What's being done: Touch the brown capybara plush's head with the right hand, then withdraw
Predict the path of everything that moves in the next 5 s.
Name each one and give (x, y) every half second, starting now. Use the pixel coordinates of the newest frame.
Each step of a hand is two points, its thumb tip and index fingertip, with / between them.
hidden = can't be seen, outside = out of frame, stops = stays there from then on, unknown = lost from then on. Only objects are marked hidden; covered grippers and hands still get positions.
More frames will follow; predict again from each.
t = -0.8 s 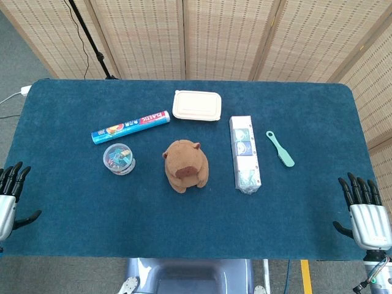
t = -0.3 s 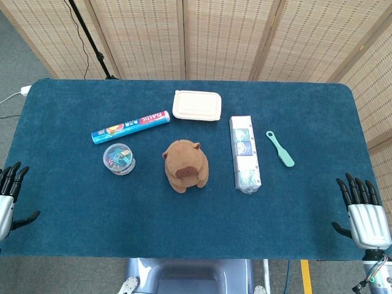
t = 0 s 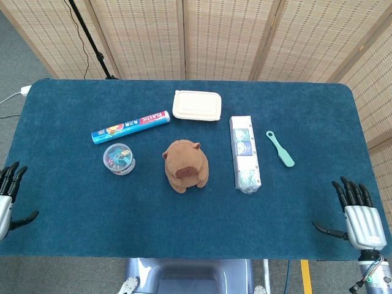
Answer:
left robot hand: (38, 212)/(26, 167) (36, 212)/(21, 167) (33, 211)/(18, 166) (32, 210)/(16, 165) (29, 209)/(11, 164) (26, 208)/(6, 163) (20, 208)/(1, 164) (16, 207)/(0, 163) stops
right robot hand: (313, 222)/(333, 182) (311, 217)/(331, 179) (261, 186)/(277, 144) (205, 167)/(219, 125) (171, 158)/(187, 121) (149, 158)/(166, 123) (140, 158)/(156, 122) (144, 156)/(158, 121) (152, 156)/(168, 123) (158, 156)/(174, 126) (155, 155)/(171, 122)

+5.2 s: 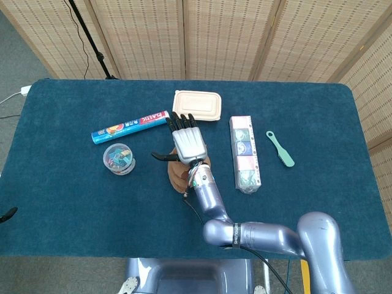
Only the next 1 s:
left robot hand: (17, 208)/(0, 164) (20, 211)/(0, 166) (23, 213)/(2, 167)
right robot hand: (152, 154)/(167, 118) (197, 144)/(214, 102) (262, 166)/(280, 126)

